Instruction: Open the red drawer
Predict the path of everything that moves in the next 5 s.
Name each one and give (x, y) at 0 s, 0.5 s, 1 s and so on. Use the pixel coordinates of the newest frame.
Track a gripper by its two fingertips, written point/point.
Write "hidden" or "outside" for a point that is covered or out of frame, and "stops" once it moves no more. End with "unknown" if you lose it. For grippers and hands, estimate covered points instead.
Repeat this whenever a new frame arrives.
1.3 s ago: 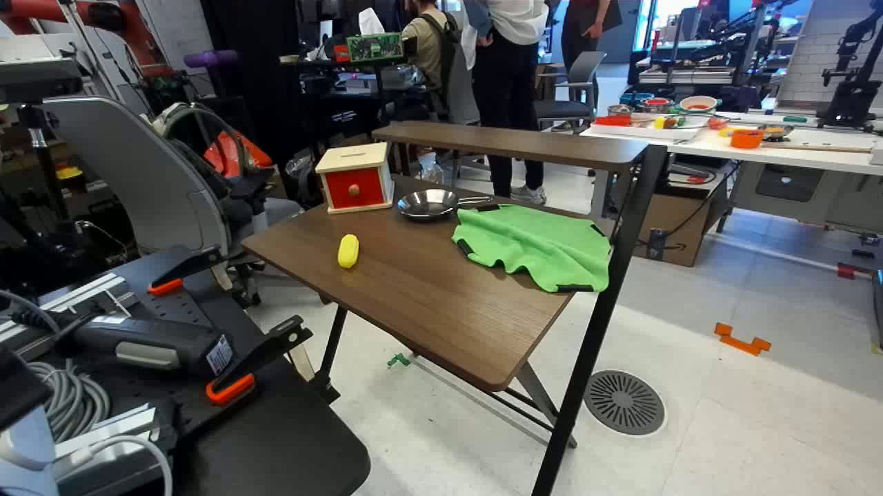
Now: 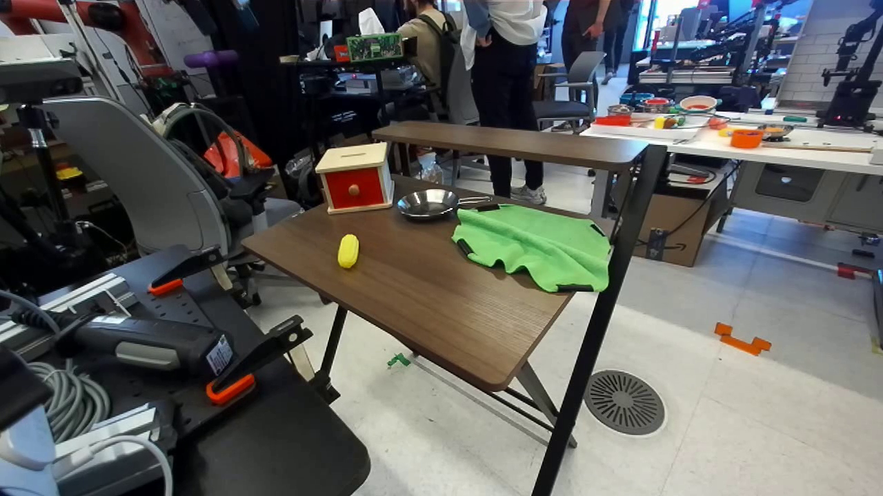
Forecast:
gripper: (252, 28)/(214, 31) (274, 89)/(229, 79) (304, 145)/(258, 132) (329, 179)/(285, 176) (353, 182)/(314, 186) (365, 187)/(328, 191) (367, 188)/(329, 192) (375, 192)/(337, 195) (372, 190)/(339, 193) (363, 194)/(351, 195) (362, 195)/(351, 196)

